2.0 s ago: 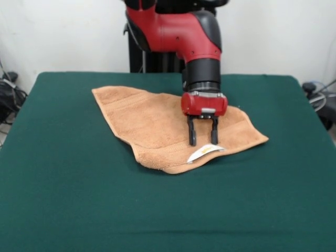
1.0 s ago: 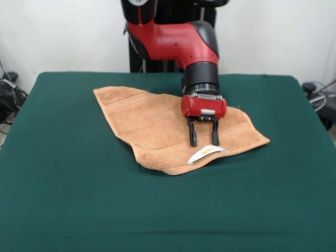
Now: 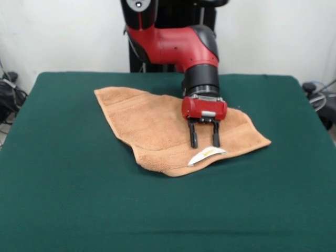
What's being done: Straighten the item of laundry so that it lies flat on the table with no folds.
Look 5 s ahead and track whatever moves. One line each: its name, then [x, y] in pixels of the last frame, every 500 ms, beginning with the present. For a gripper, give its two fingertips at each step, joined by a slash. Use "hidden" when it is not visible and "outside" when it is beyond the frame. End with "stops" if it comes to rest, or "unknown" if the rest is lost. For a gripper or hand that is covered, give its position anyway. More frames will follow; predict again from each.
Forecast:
peach towel: [178, 131] [188, 159] [194, 174] [193, 175] [193, 173] [192, 171] [191, 168] stops
gripper: [219, 150]/[203, 148] [228, 182]/[210, 179] [233, 203]/[213, 201] [232, 208]/[212, 205] [229, 196]/[208, 194] [224, 189]/[204, 188] [222, 184]/[202, 183] [223, 173]/[203, 172] [225, 153]/[206, 154] [212, 145]/[192, 145] [201, 140]/[183, 136]

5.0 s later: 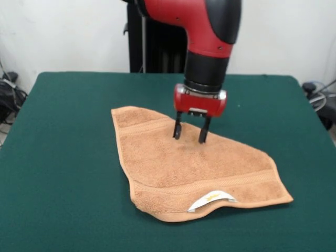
peach towel: [191, 166] [191, 166] [191, 166] [191, 166] [191, 166] [191, 166] [188, 168] [183, 169] [178, 169] stops
gripper: [201, 141]/[183, 139] [206, 125]/[190, 119] [181, 125]/[165, 116] [145, 133]/[129, 121] [154, 138]/[139, 126] [166, 144]/[152, 133] [160, 149]/[146, 137] [140, 153]/[126, 140] [132, 155]/[118, 143] stops

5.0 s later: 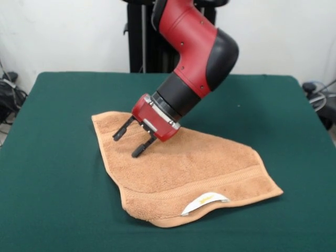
peach towel: [178, 169] [176, 170] [159, 171] [152, 171] [152, 171] [155, 171] [158, 170] [162, 171] stops
gripper: [132, 155]/[118, 143] [130, 157]/[116, 145] [112, 161]/[97, 149] [106, 162]/[91, 150] [107, 163]/[90, 153] [113, 164]/[96, 156] [134, 168]/[115, 163] [152, 173]/[133, 168] [153, 173]/[134, 169] [154, 174]/[135, 169] [183, 166]/[164, 161]

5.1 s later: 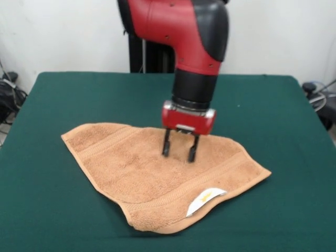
gripper: [192, 160]/[173, 156] [198, 144]/[179, 140] [171, 141]/[152, 137] [169, 142]/[151, 137] [171, 143]/[153, 139] [171, 143]/[153, 139] [170, 144]/[152, 140] [172, 142]/[151, 138] [176, 140]/[155, 136] [200, 130]/[179, 127] [181, 167]/[159, 164]

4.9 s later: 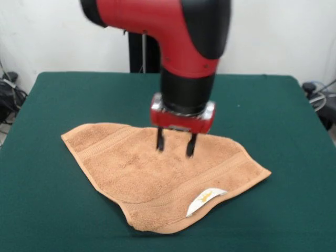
gripper: [187, 158]/[166, 155] [130, 197]/[106, 191] [140, 186]/[116, 181] [154, 186]/[131, 181] [159, 192]/[135, 187] [164, 187]/[140, 182] [167, 184]/[144, 180] [183, 185]/[161, 182] [194, 186]/[174, 184] stops

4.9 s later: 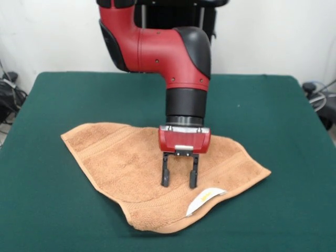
peach towel: [164, 171] [164, 171] [164, 171] [164, 171] [163, 166] stops
gripper: [194, 186]/[173, 186] [194, 185]/[173, 184] [194, 172]/[174, 171] [193, 166]/[172, 166] [181, 155]/[163, 155] [190, 136]/[173, 136] [191, 137]/[173, 136] [191, 137]/[173, 136] [190, 134]/[172, 134] [189, 126]/[171, 126] [198, 122]/[180, 121]

